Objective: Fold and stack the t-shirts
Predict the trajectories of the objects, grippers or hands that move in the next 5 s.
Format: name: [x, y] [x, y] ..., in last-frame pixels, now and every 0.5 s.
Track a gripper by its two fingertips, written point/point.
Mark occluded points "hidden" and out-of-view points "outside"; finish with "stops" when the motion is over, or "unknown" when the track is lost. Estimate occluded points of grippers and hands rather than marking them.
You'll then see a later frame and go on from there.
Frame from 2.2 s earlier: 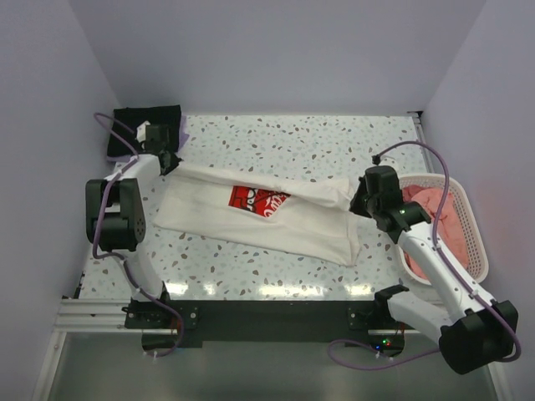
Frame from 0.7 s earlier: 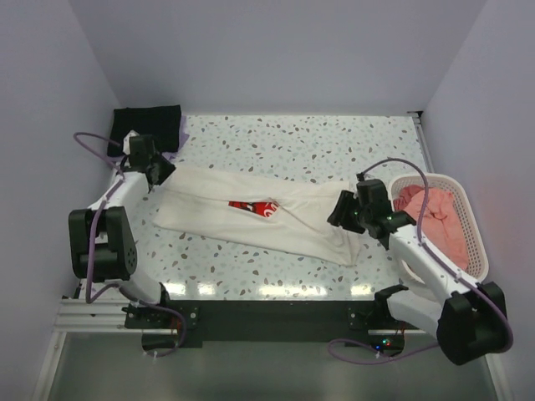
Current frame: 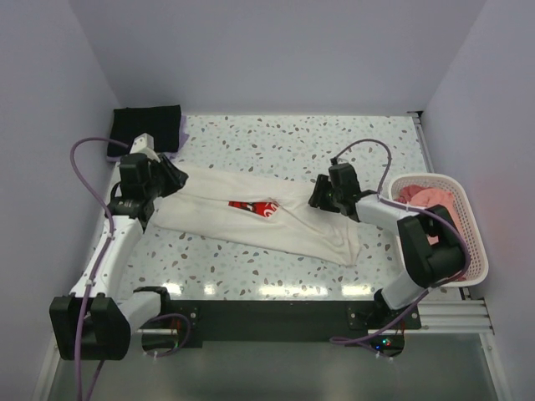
robot's right gripper: [309, 202]/[320, 204] [309, 202]/[319, 204] [312, 202]/[315, 203] [308, 202]/[308, 202] [292, 219]/[292, 219] [303, 208]/[309, 208] [309, 202]/[318, 203] [309, 203]/[312, 203] [308, 209]/[308, 209] [295, 221]/[295, 221] [284, 234]/[286, 234]

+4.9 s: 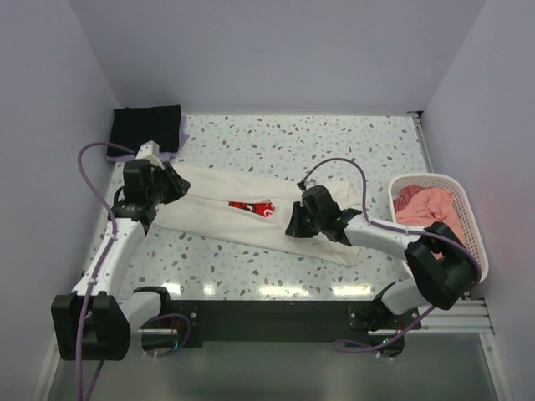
robot's right gripper: [286, 232]/[287, 232] [287, 225]/[295, 224] [285, 240]/[293, 237] [281, 240]/[289, 238] [284, 238]/[284, 238] [279, 232]/[281, 231] [278, 238]/[283, 237] [282, 239]/[283, 239] [280, 236]/[280, 236] [275, 234]/[278, 233] [277, 237]/[283, 235]

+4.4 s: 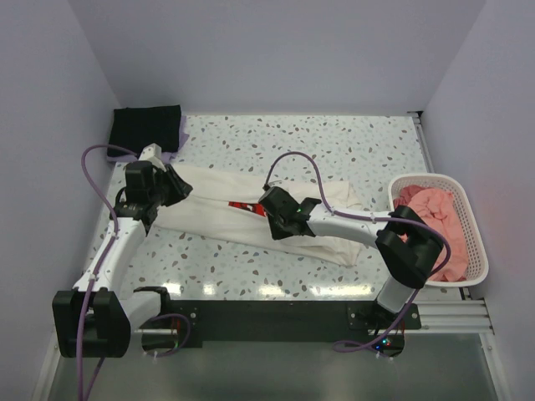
robot's left gripper: [185, 190]/[191, 187] [185, 190]/[191, 187] [185, 190]/[191, 187] [185, 190]/[191, 187] [186, 192]/[192, 189] [203, 199]/[208, 197] [213, 217]/[214, 217] [222, 225]/[222, 225] [267, 242]/[267, 242] [293, 232]/[293, 232] [269, 233]/[269, 233]
robot's right gripper: [275, 234]/[276, 233] [276, 236]/[282, 234] [283, 237]/[284, 237] [281, 238]/[281, 238] [275, 235]/[275, 235] [285, 228]/[295, 228] [305, 239]/[314, 241] [312, 212]/[320, 215] [301, 168]/[310, 170] [293, 153]/[311, 154] [302, 157]/[315, 158]

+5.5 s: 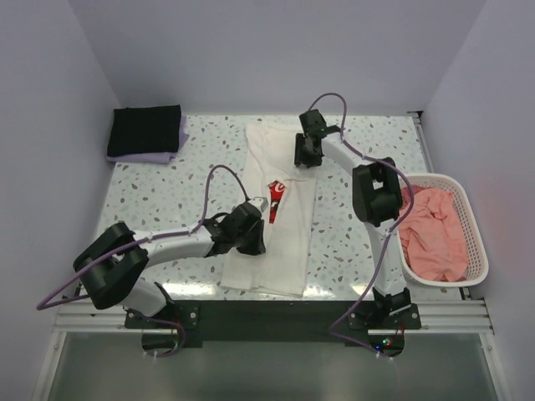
white t-shirt with red logo: [275, 210] [278, 197] [278, 197] [278, 197] [278, 197] [278, 197] [278, 197] [278, 197] [278, 197] [278, 198] [279, 201]
robot's left gripper: [265, 250]/[265, 250] [269, 243]/[269, 243] [251, 248]/[251, 248] [246, 258]/[246, 258] [246, 260]/[246, 260] [246, 261]/[246, 261] [241, 262]/[242, 262] [234, 267]/[242, 266] [236, 273]/[245, 272] [239, 275]/[240, 275] [239, 283]/[239, 283]
robot's right gripper: [298, 165]/[308, 166] [288, 152]/[303, 152] [286, 167]/[301, 168] [284, 231]/[298, 231] [286, 213]/[300, 213] [267, 120]/[278, 121] [276, 143]/[287, 145] [303, 246]/[315, 248] [314, 274]/[324, 277] [314, 278]/[314, 278] [320, 283]/[320, 283]

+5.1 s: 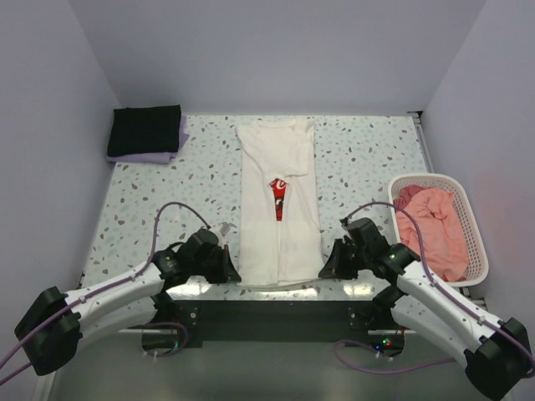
white t-shirt with red logo: [279, 202] [279, 191] [279, 180] [279, 172] [280, 173] [282, 183] [284, 215] [284, 222] stops
robot's left gripper: [240, 278]/[240, 278] [250, 206]/[250, 206] [246, 185]/[246, 185] [239, 180]/[246, 175] [260, 178]/[261, 178] [267, 208]/[267, 208] [259, 252]/[259, 252] [252, 229]/[252, 229] [251, 211]/[251, 211] [249, 215]/[249, 215] [252, 205]/[252, 205]
robot's right gripper: [320, 275]/[320, 275] [306, 202]/[306, 202] [313, 184]/[313, 184] [308, 174]/[313, 178] [291, 178]/[301, 181] [301, 201]/[311, 204] [301, 245]/[311, 247] [270, 171]/[281, 171] [252, 158]/[261, 157] stops

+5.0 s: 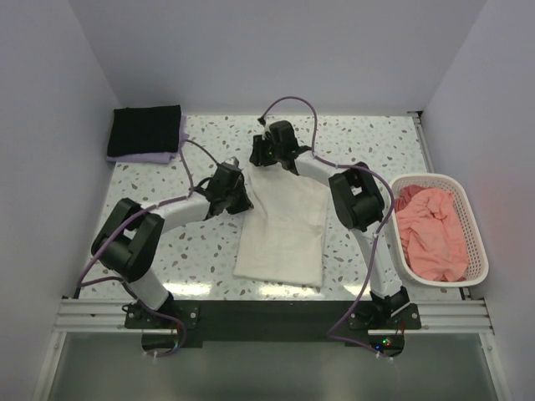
robot's left gripper: [252, 206]/[252, 206] [252, 206]/[252, 206] [252, 206]/[252, 206] [251, 206]/[251, 206] [252, 206]/[252, 206] [266, 176]/[266, 176] [270, 186]/[270, 186] [273, 180]/[274, 180] [280, 178]/[281, 178] [283, 181]/[283, 181] [286, 173]/[287, 173]
robot's right gripper: [251, 160]/[257, 158] [250, 162]/[256, 161] [258, 164]/[259, 164] [270, 155]/[271, 155] [275, 160]/[277, 160] [274, 163]/[282, 161] [286, 150]/[299, 150] [313, 171]/[323, 172] [318, 188]/[327, 190] [316, 189]/[326, 191] [316, 176]/[325, 178]

